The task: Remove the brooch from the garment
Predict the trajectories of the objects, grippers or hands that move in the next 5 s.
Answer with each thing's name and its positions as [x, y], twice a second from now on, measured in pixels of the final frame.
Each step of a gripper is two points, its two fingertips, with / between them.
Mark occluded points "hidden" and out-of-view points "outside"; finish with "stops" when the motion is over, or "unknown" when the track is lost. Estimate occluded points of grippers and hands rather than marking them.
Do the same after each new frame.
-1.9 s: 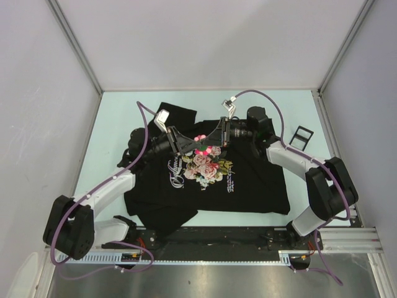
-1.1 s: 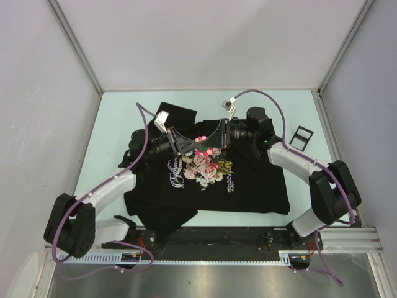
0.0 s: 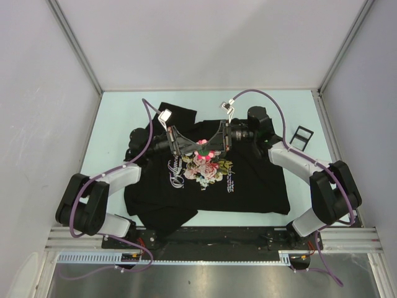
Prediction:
pink flower brooch with green centre: [205, 150] [204, 152] [202, 155] [204, 154] [206, 155] [208, 156] [229, 154] [276, 149] [298, 147] [299, 147] hidden
robot's left gripper: [201, 147]/[202, 146] [201, 149]/[202, 149] [201, 149]/[202, 149] [199, 147]/[199, 147] [202, 149]/[202, 149] [202, 151]/[202, 151] [201, 151]/[201, 151] [191, 147]/[199, 153] [200, 166]/[208, 175] stops
robot's right gripper: [202, 148]/[202, 148] [201, 151]/[201, 150] [200, 153]/[200, 153] [204, 150]/[205, 149] [206, 152]/[207, 152] [210, 156]/[212, 155] [213, 156]/[213, 156] [278, 145]/[278, 145] [303, 141]/[303, 141] [304, 143]/[304, 143] [300, 141]/[300, 141]

